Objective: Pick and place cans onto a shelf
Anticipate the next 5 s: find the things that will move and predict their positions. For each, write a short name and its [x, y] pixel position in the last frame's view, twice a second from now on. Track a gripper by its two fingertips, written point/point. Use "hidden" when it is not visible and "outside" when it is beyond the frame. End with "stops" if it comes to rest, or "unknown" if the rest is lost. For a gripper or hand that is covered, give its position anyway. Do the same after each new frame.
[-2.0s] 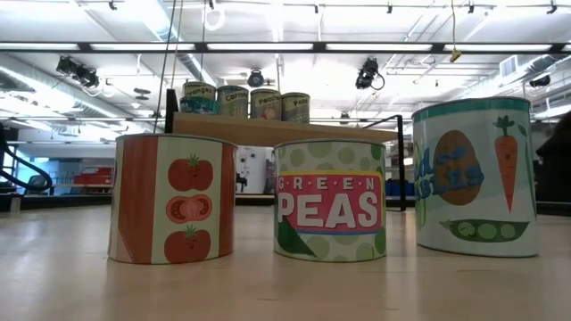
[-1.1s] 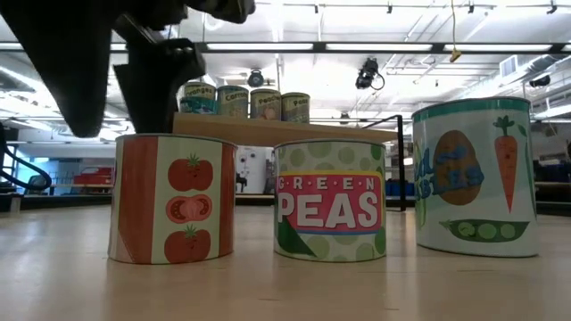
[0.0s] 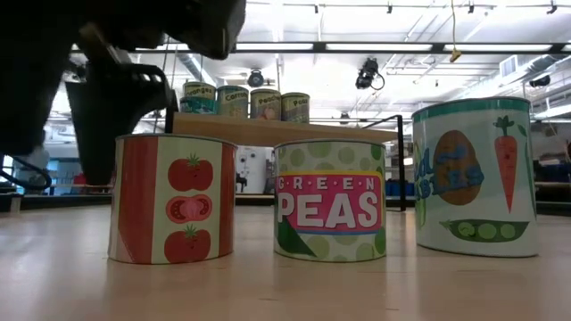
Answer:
red striped tomato can: [172, 198] [172, 198] [172, 198] [166, 197] [171, 197] [196, 196] [221, 195] [236, 195] stops
robot's left gripper: [98, 185]/[24, 159] [155, 140]/[131, 109] [171, 156]/[163, 133] [163, 175]/[156, 166] [158, 170]/[157, 170] [188, 157]/[188, 157] [218, 162]/[218, 162] [244, 167]/[244, 167] [249, 165]/[241, 159] [237, 155]/[213, 139] [250, 163]/[234, 144]

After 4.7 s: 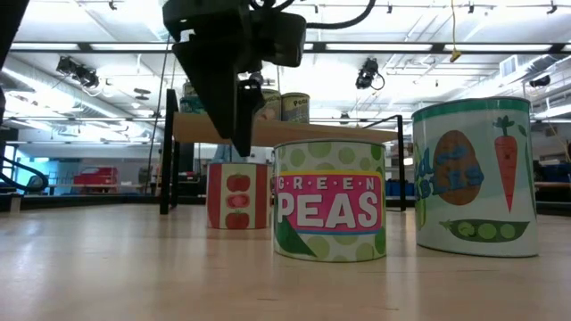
red striped tomato can: [239, 195] [239, 195] [239, 195] [239, 195] [241, 187] [253, 141] [264, 91] [247, 98] [237, 103] stops
robot's left gripper: [243, 156]/[225, 138] [253, 163]/[237, 151] [252, 166]/[233, 157] [249, 184]/[225, 180] [245, 197]/[231, 196] [257, 132]/[267, 121] [258, 92]/[276, 81] [240, 98]/[252, 97] [238, 101]/[248, 98] stops

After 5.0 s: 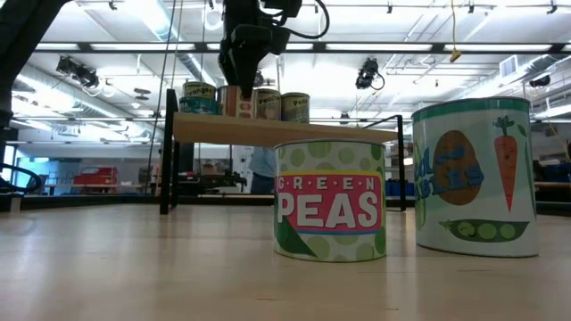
green peas can: [330, 200] [330, 200] [330, 200] [330, 200] [330, 200] [330, 200] [330, 200] [331, 200] [337, 200] [343, 200] [344, 180]
robot's left gripper: [238, 101]/[247, 98] [239, 93]/[247, 92] [261, 45]/[275, 31] outside outside outside [293, 80]/[329, 9] [329, 124]/[375, 76] [327, 171]/[372, 144] [318, 209]/[354, 208] [325, 224]/[357, 224]

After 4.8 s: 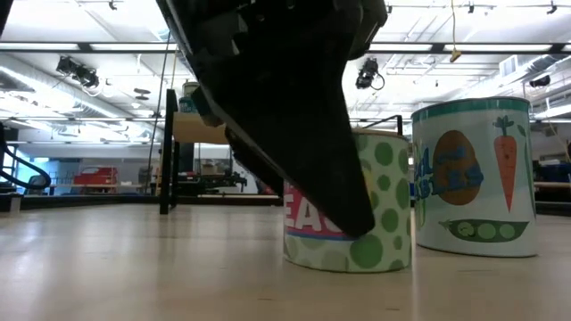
green peas can: [347, 200] [340, 150] [333, 101] [315, 79] [290, 95] [282, 105] [281, 105] [279, 105] [278, 105] [278, 105] [281, 97]
robot's left gripper: [322, 224]/[357, 226] [312, 212]/[342, 209] [305, 123]/[338, 107] [302, 85]/[329, 77] [277, 103]/[300, 101] [271, 114]/[294, 115] [269, 117]/[293, 119] [267, 115]/[290, 118] [267, 120]/[288, 119] [265, 121]/[284, 120] [263, 118]/[280, 119]

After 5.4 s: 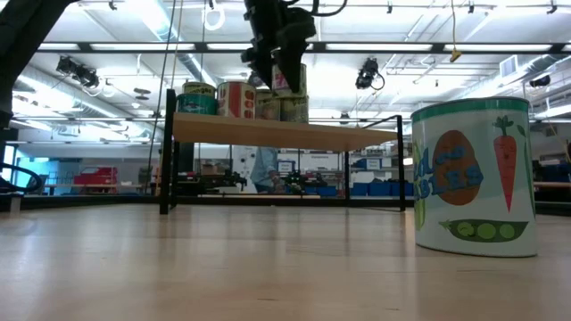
green peas can: [289, 80] [291, 82] [291, 83] [296, 81] [301, 83] [302, 87] [299, 89] [294, 91] [291, 92] [288, 93] [292, 106]
robot's left gripper: [278, 95]/[296, 92] [282, 97]/[295, 95] [282, 97]/[292, 96] [288, 96]/[298, 92] [297, 93]/[312, 89] [290, 102]/[305, 97] [287, 104]/[301, 99] [286, 104]/[305, 98] [279, 106]/[304, 99] [278, 107]/[302, 99] [268, 111]/[296, 101]
robot's right gripper: outside outside outside/[366, 15] [361, 39]/[370, 65] [392, 30]/[399, 54] [401, 55]/[410, 76] stops

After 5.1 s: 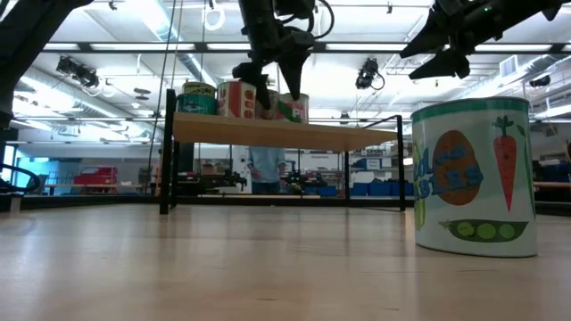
green peas can: [293, 109] [293, 109] [293, 109] [293, 109] [293, 109] [291, 109] [284, 108] [275, 106] stops
robot's left gripper: [269, 109]/[297, 100] [282, 87]/[311, 72] [285, 80]/[313, 59] [315, 61]/[330, 24] [302, 80]/[309, 66] [296, 100]/[300, 99] [284, 101]/[284, 95] [269, 99]/[268, 92] [269, 83]/[268, 75] [273, 70]/[267, 61] [269, 52]/[262, 41]
robot's right gripper: [399, 56]/[408, 77] [399, 56]/[408, 77] [399, 56]/[408, 77] [396, 50]/[405, 72] [388, 24]/[395, 54] [379, 30]/[387, 59] [379, 25]/[386, 57] [378, 19]/[384, 52] stops

